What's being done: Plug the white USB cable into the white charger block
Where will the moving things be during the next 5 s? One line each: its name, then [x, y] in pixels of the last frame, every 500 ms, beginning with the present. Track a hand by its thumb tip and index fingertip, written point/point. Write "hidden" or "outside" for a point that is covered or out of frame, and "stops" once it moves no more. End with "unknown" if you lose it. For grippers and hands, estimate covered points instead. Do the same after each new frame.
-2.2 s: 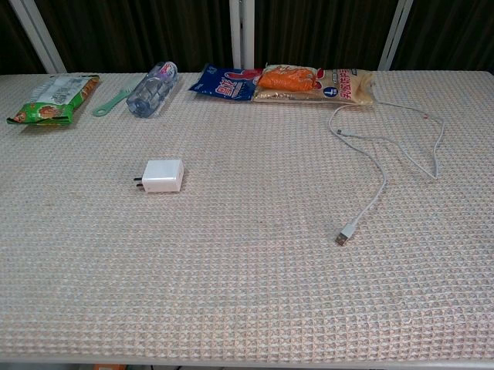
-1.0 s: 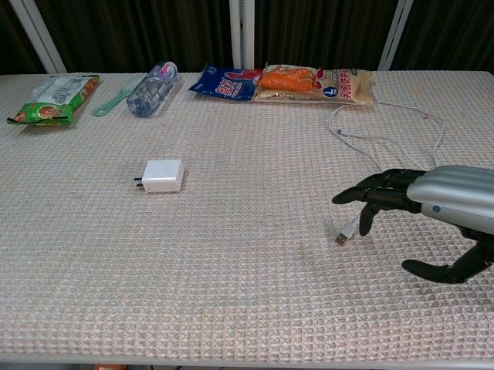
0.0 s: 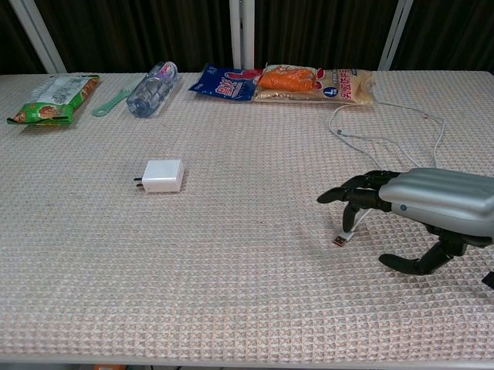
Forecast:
white USB cable: [384, 153] [385, 153] [385, 153] [385, 153] [385, 153] [386, 153] [386, 151] [389, 142] [394, 130] [400, 123] [403, 124]
left robot hand: outside outside outside outside outside outside outside outside outside [110, 186]/[147, 144] [140, 191]/[170, 155]
right robot hand: [381, 258]/[347, 230] [388, 232]/[354, 214] [378, 226]/[349, 212] [366, 235]/[343, 222] [361, 240]/[343, 227] [356, 237]/[344, 229] [357, 232]/[345, 224] [367, 191]/[356, 181] [392, 130]/[383, 117] [418, 88]/[409, 75] [429, 93]/[421, 80]

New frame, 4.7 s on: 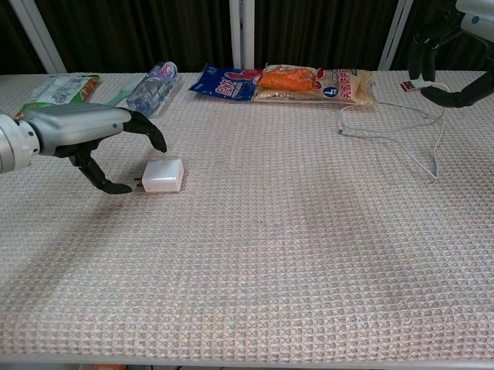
white charger block: [162, 176] [162, 176] [161, 179] [161, 180] [155, 160] [161, 116] [174, 87] [184, 83] [191, 84] [191, 87] [193, 92]
white USB cable: [401, 123] [404, 124] [406, 125] [407, 126] [399, 125] [380, 126] [358, 123] [349, 121] [347, 121] stops
left robot hand: [130, 190]/[164, 150] [147, 193]/[174, 159] [150, 198]/[176, 164] [150, 195]/[171, 166] [148, 176]/[162, 146] [157, 133]/[162, 100] [171, 105]/[168, 70] [181, 102]/[176, 66] [188, 103]/[183, 67] [188, 106]/[184, 70] [190, 111]/[186, 75]
right robot hand: [422, 91]/[414, 78] [434, 94]/[426, 81] [440, 95]/[432, 82] [440, 99]/[433, 86] [410, 99]/[403, 86] [323, 103]/[317, 90] [253, 98]/[250, 86] [232, 89]/[230, 78] [228, 90]/[226, 79] [226, 95]/[225, 83] [225, 99]/[224, 87]

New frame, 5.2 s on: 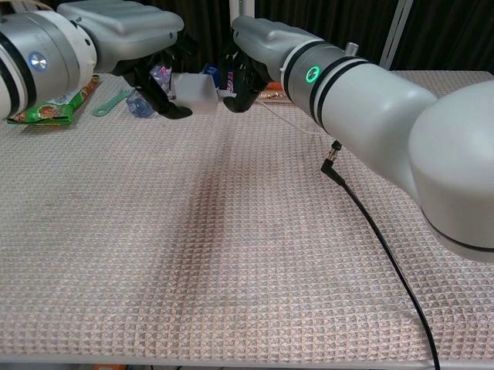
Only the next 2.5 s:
white charger block: [194, 93] [197, 97] [200, 99] [196, 99] [160, 127] [139, 155]
white USB cable: [344, 123] [344, 124] [345, 125] [343, 124] [330, 130] [322, 137]
left robot hand: [191, 113]/[187, 76] [194, 116]/[193, 79] [197, 117]/[199, 80] [194, 117]/[195, 81] [159, 142]/[158, 112] [101, 146]/[107, 100]
right robot hand: [225, 100]/[223, 89] [225, 104]/[223, 92] [226, 107]/[223, 93] [243, 116]/[240, 83] [320, 108]/[314, 51] [435, 90]/[421, 27]

